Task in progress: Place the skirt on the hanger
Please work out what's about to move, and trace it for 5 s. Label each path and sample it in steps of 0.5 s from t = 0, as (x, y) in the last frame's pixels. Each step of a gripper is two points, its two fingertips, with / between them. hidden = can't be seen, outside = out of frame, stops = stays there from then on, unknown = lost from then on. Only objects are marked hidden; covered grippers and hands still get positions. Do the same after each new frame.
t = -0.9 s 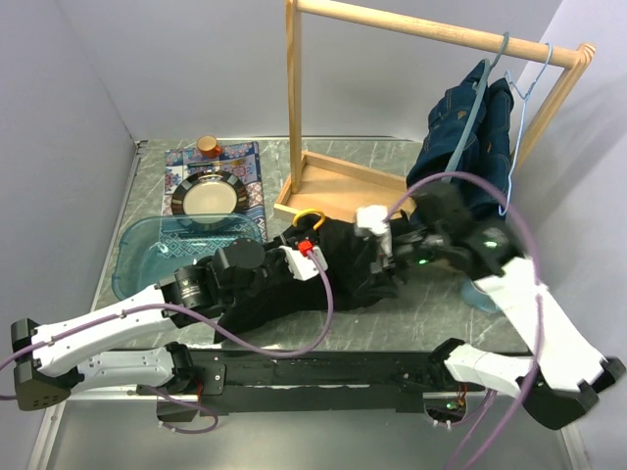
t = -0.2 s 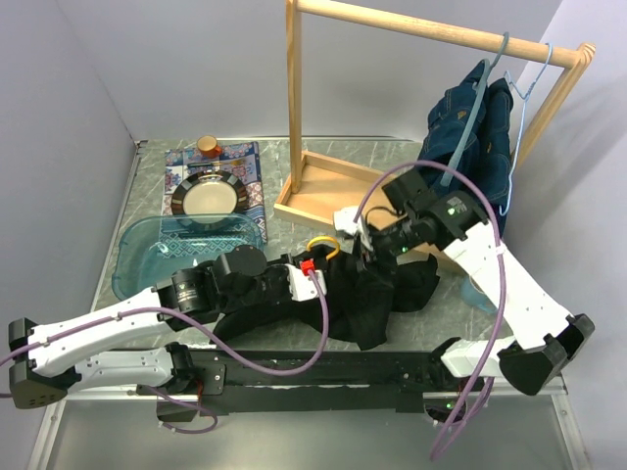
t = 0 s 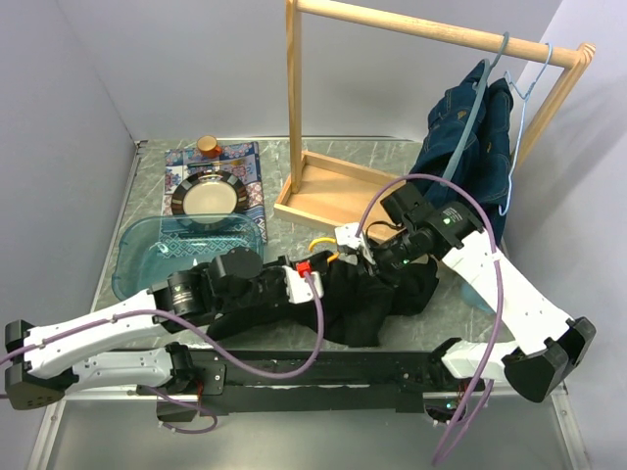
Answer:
black skirt: (335, 297) (342, 296) (350, 292) (354, 281) (360, 224) (369, 176) (384, 144) (394, 121) (398, 113) (405, 136) (405, 145)
yellow hanger: (319, 276) (348, 276) (356, 269) (357, 258) (372, 192) (385, 134) (394, 95) (404, 69) (406, 61) (417, 71) (419, 77)
blue denim garment: (464, 151) (463, 153) (462, 153) (462, 153) (464, 160) (465, 164) (466, 168) stops
robot's left gripper: (310, 270)/(311, 274) (272, 237)/(296, 269) (254, 229)/(283, 255) (250, 223)/(277, 254) (230, 235)/(259, 263) (218, 240)/(247, 265) (220, 241)/(250, 265) stops
robot's right gripper: (356, 295)/(354, 287) (377, 288)/(377, 284) (389, 283)/(390, 279) (389, 275)/(390, 271) (397, 222)/(400, 219) (394, 166)/(397, 165) (403, 128)/(407, 128) (404, 103)/(408, 104) (404, 94)/(408, 95) (402, 98)/(411, 100) (394, 117)/(428, 110)

